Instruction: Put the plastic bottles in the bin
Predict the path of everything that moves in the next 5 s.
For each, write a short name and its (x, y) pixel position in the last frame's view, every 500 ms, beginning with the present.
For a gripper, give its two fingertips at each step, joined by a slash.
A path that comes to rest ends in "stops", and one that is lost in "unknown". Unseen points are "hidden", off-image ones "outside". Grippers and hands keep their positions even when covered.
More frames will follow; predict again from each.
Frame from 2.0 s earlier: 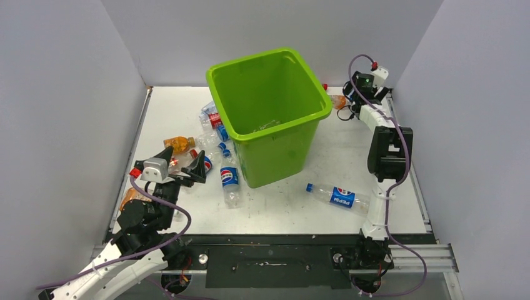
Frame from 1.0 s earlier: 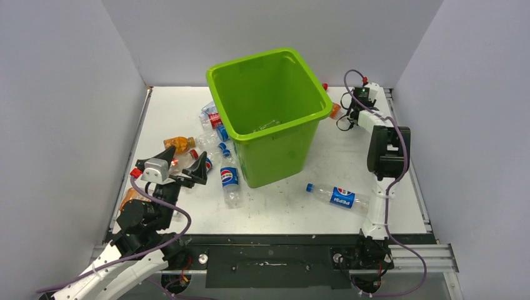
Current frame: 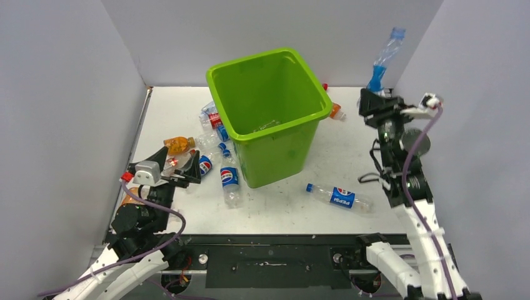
clear bottle with plain blue label: (384, 63) (353, 120) (339, 149) (324, 152) (320, 155) (319, 154) (315, 150) (281, 106) (256, 71) (267, 108) (267, 128)
robot's left gripper: (168, 146)/(197, 149) (176, 117)/(193, 139) (252, 108)/(258, 136) (286, 118)/(297, 153) (290, 107)/(302, 144) (308, 108)/(318, 138) (314, 120)/(317, 129) (243, 61)/(252, 68) (255, 35)/(263, 38) (243, 39)/(274, 54) (154, 94)/(189, 100)
robot's right gripper: (365, 89)/(371, 92) (344, 150)/(347, 142) (335, 176)/(335, 167) (324, 177)/(324, 168) (321, 180)/(322, 171) (321, 179)/(321, 171) (321, 186)/(322, 163) (340, 170)/(351, 150) (351, 164)/(368, 170) (348, 164)/(364, 175) (348, 163)/(365, 175)

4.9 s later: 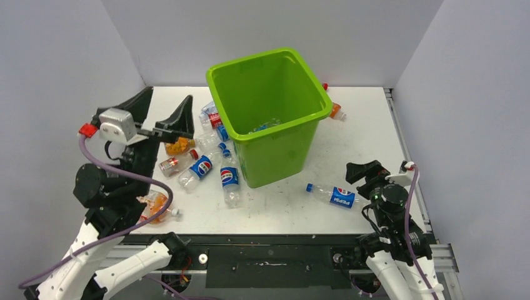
Pepsi bottle with blue cap: (339, 197) (339, 197) (339, 197) (339, 197) (339, 196) (337, 195) (335, 196) (362, 151) (345, 146) (340, 132) (348, 133)
robot's left gripper: (156, 85)/(192, 93) (170, 146)/(199, 148) (161, 150)/(190, 149) (163, 149)/(192, 149) (164, 149)/(193, 149) (165, 149)/(194, 149) (166, 149)/(194, 149) (173, 145)/(201, 148) (211, 114)/(227, 138) (289, 127)/(296, 154) (320, 145)/(327, 176)
robot's right gripper: (349, 163)/(365, 175) (343, 165)/(360, 179) (337, 176)/(350, 192) (338, 181)/(348, 199) (340, 187)/(349, 207) (338, 176)/(349, 196) (340, 183)/(344, 189) (362, 133)/(368, 137) (339, 136)/(342, 131) (336, 124)/(334, 117) (346, 130)/(342, 120)

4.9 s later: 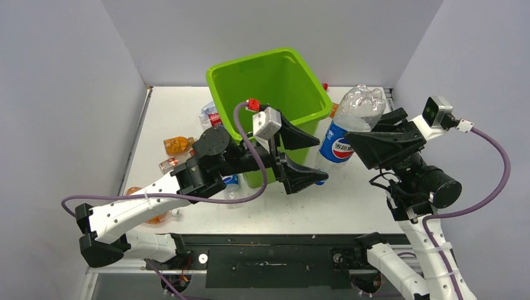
Pepsi bottle with blue cap: (348, 133) (346, 136) (349, 137) (324, 118) (295, 100) (278, 98) (261, 96) (264, 112) (268, 127) stops
robot's left gripper: (319, 141)/(327, 172) (326, 157)/(330, 189) (336, 168)/(339, 191) (334, 170)/(336, 180) (262, 99)/(271, 105) (240, 88)/(249, 92) (236, 88)/(258, 99) (197, 100)/(228, 110) (173, 140)/(203, 142) stops
robot's right gripper: (345, 129)/(341, 119) (343, 133)/(339, 124) (346, 133)/(342, 124) (350, 137)/(340, 115) (361, 137)/(367, 118) (358, 147)/(375, 151) (355, 153)/(372, 159) (353, 143)/(371, 153) (345, 128)/(359, 143) (335, 110)/(350, 123) (317, 101)/(337, 102)

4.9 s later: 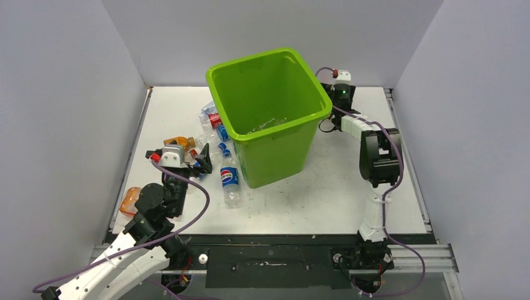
slim orange-label bottle: hidden hidden hidden (333, 112) (330, 120) (332, 119) (331, 120) (344, 127) (360, 129) (376, 130) (379, 133)
robot's left gripper: (177, 140)/(206, 142) (178, 140)/(207, 143) (178, 140)/(207, 143) (177, 140)/(206, 143) (179, 140)/(208, 143) (181, 140)/(210, 144) (182, 140)/(211, 144) (176, 140)/(205, 143) (187, 124)/(209, 140) (294, 168)/(301, 200) (325, 155)/(338, 186)
robot's right gripper: (320, 97)/(340, 99) (318, 107)/(337, 105) (329, 107)/(336, 106) (334, 116)/(338, 116) (326, 113)/(346, 114) (321, 112)/(339, 115) (325, 115)/(336, 117) (347, 108)/(359, 114) (378, 105)/(388, 112) (361, 135)/(363, 123) (359, 145)/(356, 130)

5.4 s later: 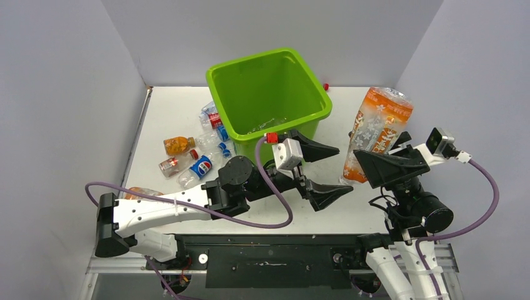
slim orange-label bottle: (377, 134) (377, 135) (306, 94) (275, 82) (267, 98) (270, 128) stops
robot's left gripper: (339, 151)/(351, 185) (357, 172)/(359, 179) (320, 142)/(326, 151) (221, 78)/(230, 81) (249, 114)/(257, 118) (235, 100)/(256, 114) (191, 122)/(218, 130) (178, 143)/(206, 145) (171, 150)/(198, 149) stops
robot's right gripper: (356, 146)/(352, 132) (356, 146)/(351, 132) (362, 141)/(364, 124) (361, 140)/(374, 145) (357, 157)/(373, 170) (357, 155)/(374, 168) (346, 135)/(362, 149) (333, 122)/(342, 137) (318, 107)/(324, 121) (296, 103)/(301, 118) (296, 101)/(298, 114)

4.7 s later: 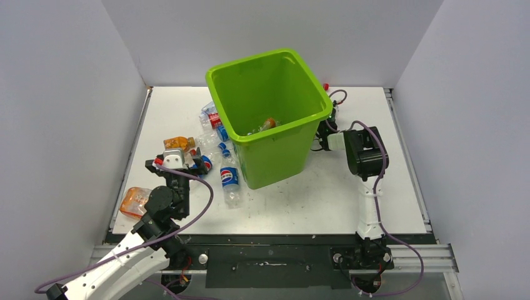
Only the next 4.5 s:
wide crushed orange-label bottle: hidden hidden hidden hidden (352, 97) (333, 145) (313, 192) (309, 193) (305, 173) (308, 167)
robot's left gripper: (169, 150)/(197, 147) (168, 150)/(196, 147) (165, 149)/(193, 146) (160, 150)/(186, 146) (143, 139)/(170, 134) (172, 93)/(202, 116) (237, 138)/(235, 183) (277, 148)/(271, 185) (259, 140)/(257, 181) (300, 141)/(301, 172)
robot's right gripper: (294, 102)/(298, 117) (297, 105)/(297, 113) (303, 113)/(303, 117) (338, 105)/(339, 111) (389, 94)/(392, 100) (410, 106)/(416, 108) (354, 186)/(356, 176) (350, 181)/(350, 169) (337, 143)/(338, 132) (331, 140)/(332, 130)

